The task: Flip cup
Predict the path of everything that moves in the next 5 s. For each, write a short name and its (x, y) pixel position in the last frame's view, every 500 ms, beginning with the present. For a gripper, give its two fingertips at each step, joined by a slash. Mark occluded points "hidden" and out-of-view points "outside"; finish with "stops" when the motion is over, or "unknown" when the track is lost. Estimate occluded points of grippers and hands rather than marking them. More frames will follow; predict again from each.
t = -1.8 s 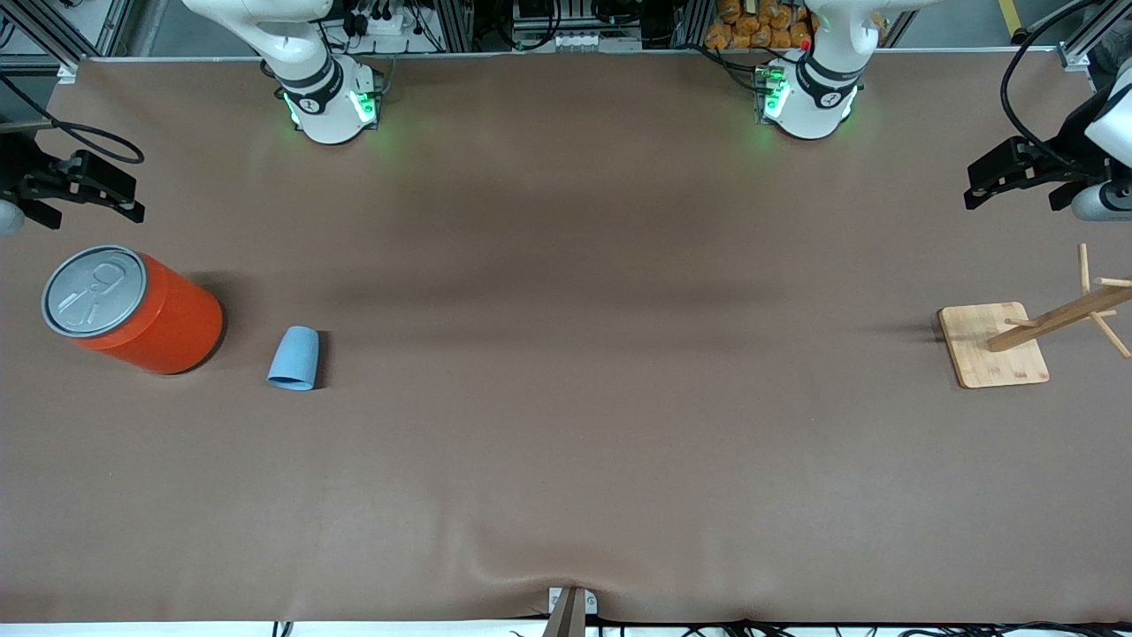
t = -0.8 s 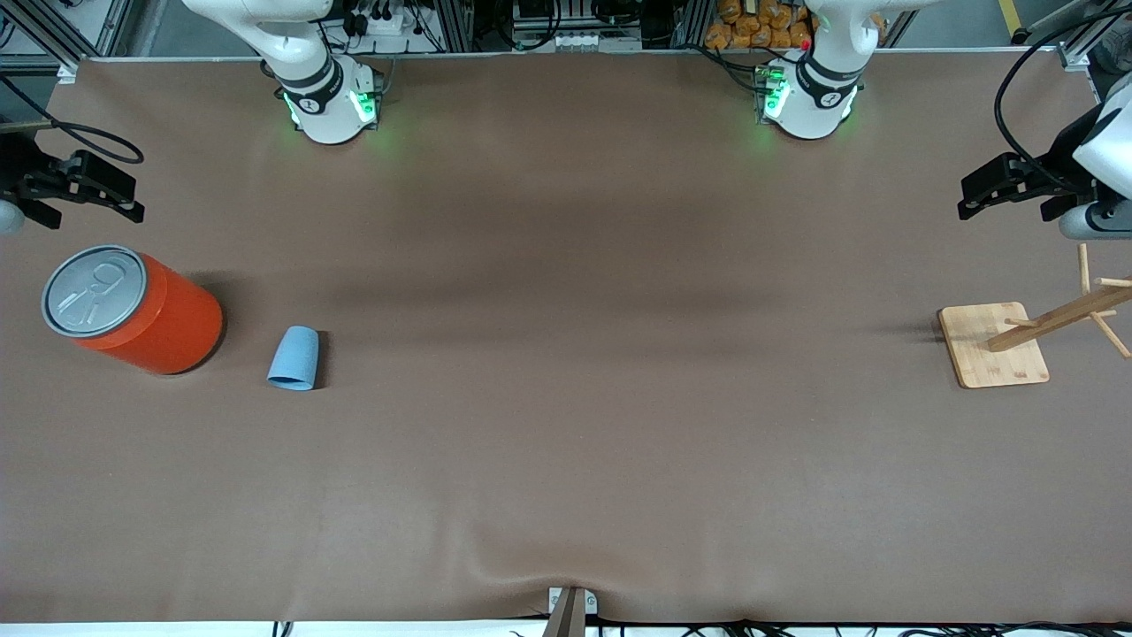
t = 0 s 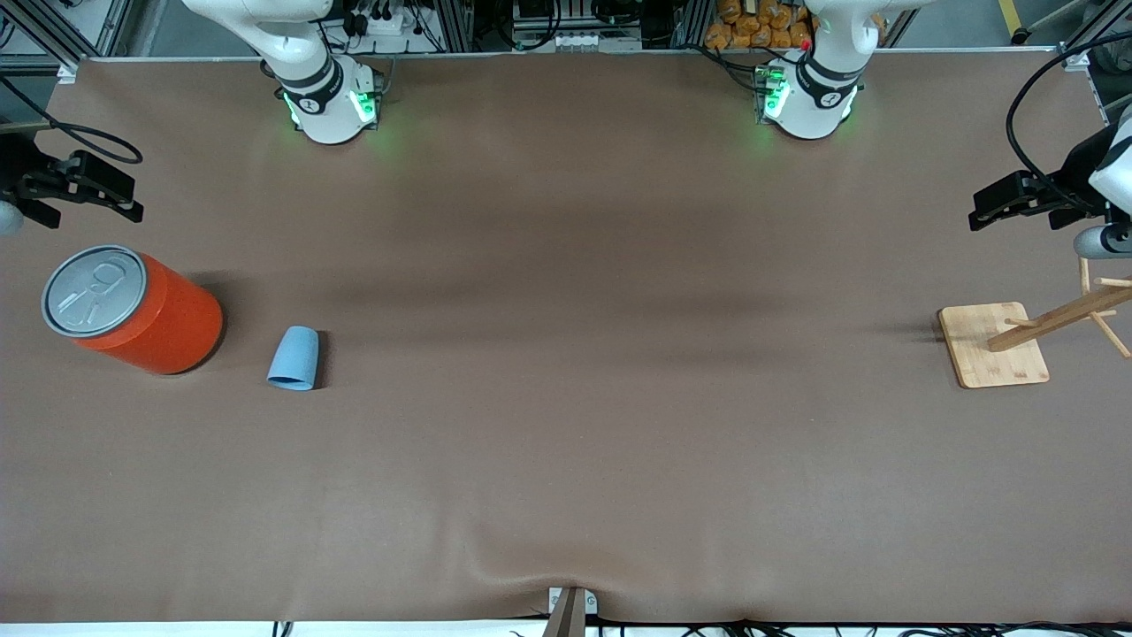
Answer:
robot's left gripper: (974, 225)/(1047, 223) (973, 233)/(1045, 230) (967, 238)/(1038, 236) (966, 241)/(1036, 238) (964, 243)/(1034, 240) (948, 245)/(1018, 244) (925, 280)/(990, 280) (913, 333)/(967, 328) (908, 342)/(961, 338) stops
robot's right gripper: (61, 221)/(138, 215) (62, 221)/(138, 215) (100, 236)/(172, 228) (169, 297)/(229, 289) (200, 324)/(256, 317) (236, 342)/(285, 338) (251, 351)/(298, 346) (263, 357)/(308, 353) (269, 360)/(305, 357) stops

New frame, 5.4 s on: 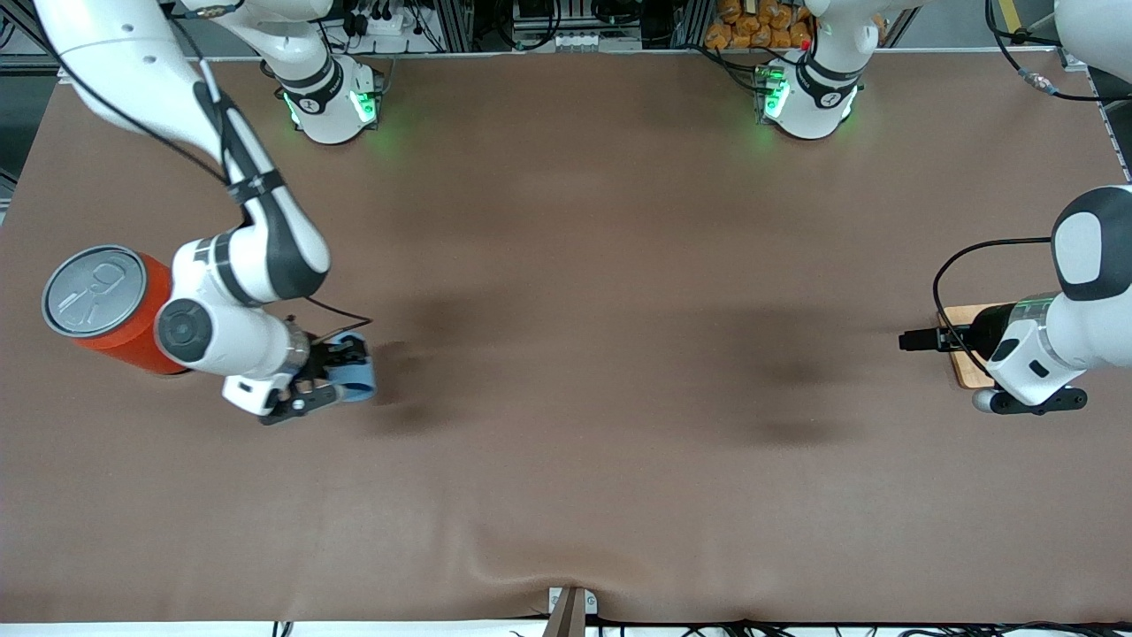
light blue cup: (350, 368) (450, 380) (553, 345) (588, 313) (597, 297) stops
robot's left gripper: (903, 344)/(956, 341) (902, 345)/(955, 341) (900, 347)/(952, 344) (901, 350)/(953, 347) (900, 352)/(953, 349) (873, 354)/(925, 353) (852, 354)/(904, 354) (814, 353)/(857, 350) (714, 319)/(754, 320) (661, 322)/(697, 322) (592, 319)/(629, 321)
robot's right gripper: (326, 373)/(362, 360) (421, 387)/(452, 357) (539, 362)/(551, 326) (584, 325)/(586, 291) (596, 311)/(597, 278) (598, 300)/(600, 267) (595, 306)/(598, 271) (594, 311)/(597, 269) (590, 309)/(594, 267) (553, 326)/(565, 280) (416, 369)/(450, 320)

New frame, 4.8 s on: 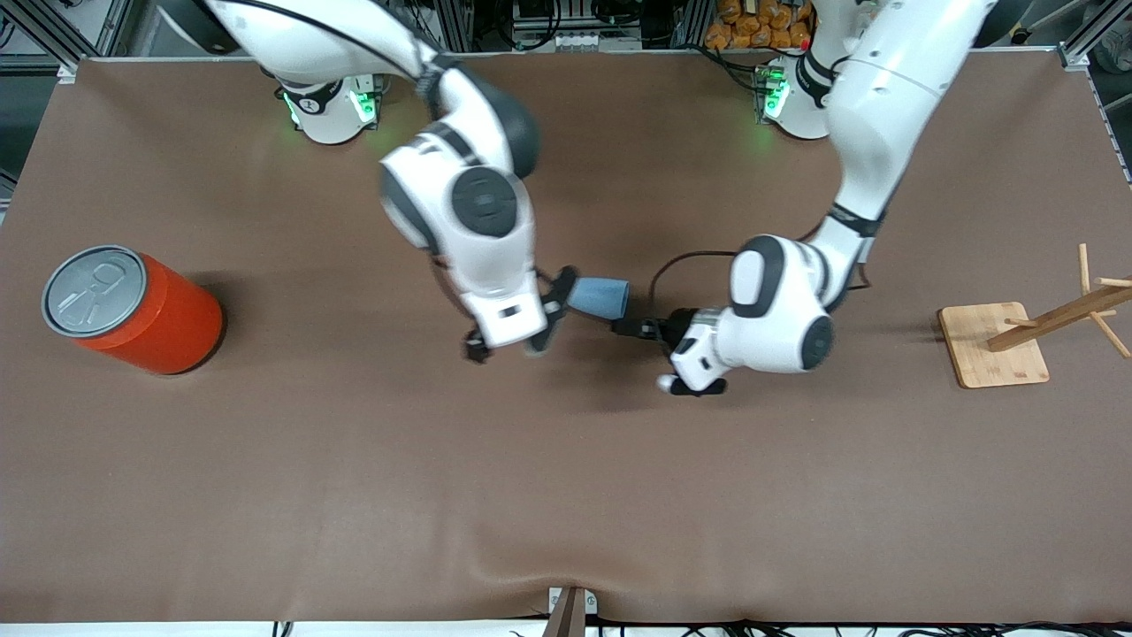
light blue cup: (598, 297) (598, 297) (598, 297) (598, 297) (621, 313) (682, 354) (732, 387) hidden hidden hidden (842, 379)
robot's left gripper: (611, 326)/(648, 328) (603, 316)/(639, 316) (600, 309)/(636, 309) (579, 302)/(616, 301) (591, 300)/(608, 299) (611, 308)/(614, 308) (743, 401)/(746, 400) (838, 422)/(841, 421) (812, 395)/(815, 394) (815, 394)/(841, 386) (891, 369)/(951, 358)
robot's right gripper: (484, 352)/(509, 302) (313, 390)/(361, 342) (187, 365)/(251, 327) (167, 286)/(235, 292) (128, 227)/(193, 245) (77, 210)/(147, 223) (54, 203)/(123, 215) (54, 189)/(125, 201) (57, 189)/(137, 193) stops

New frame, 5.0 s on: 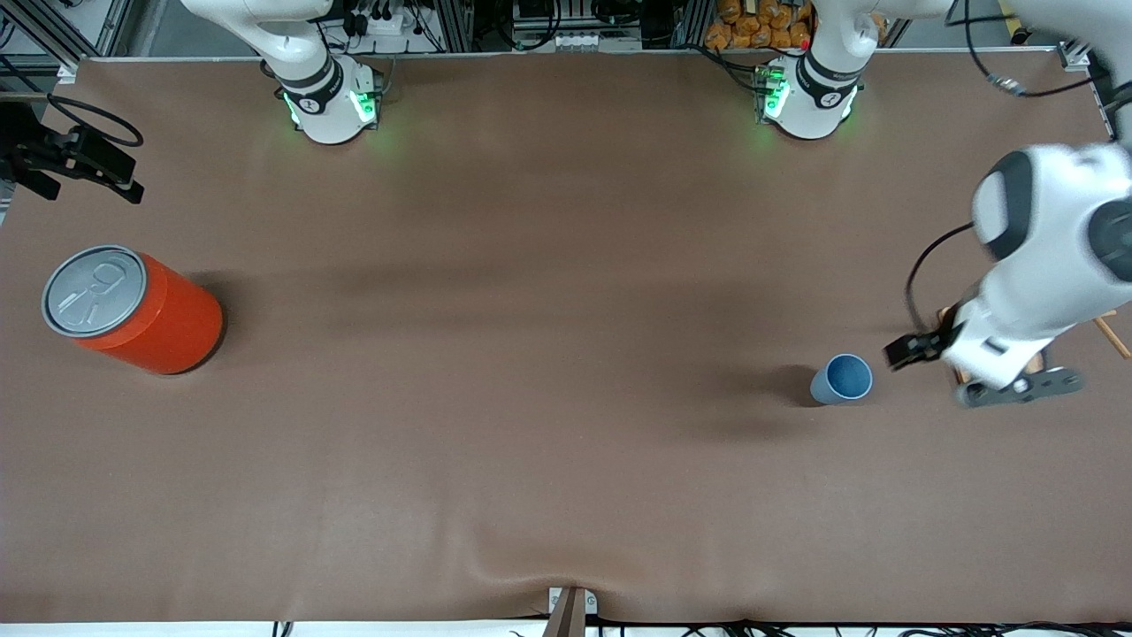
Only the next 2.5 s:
robot's left gripper: (899, 363)/(960, 353) (947, 265)/(1018, 268) (980, 211)/(1058, 215) (998, 179)/(1085, 188) (969, 209)/(1053, 217) (964, 190)/(1046, 204)

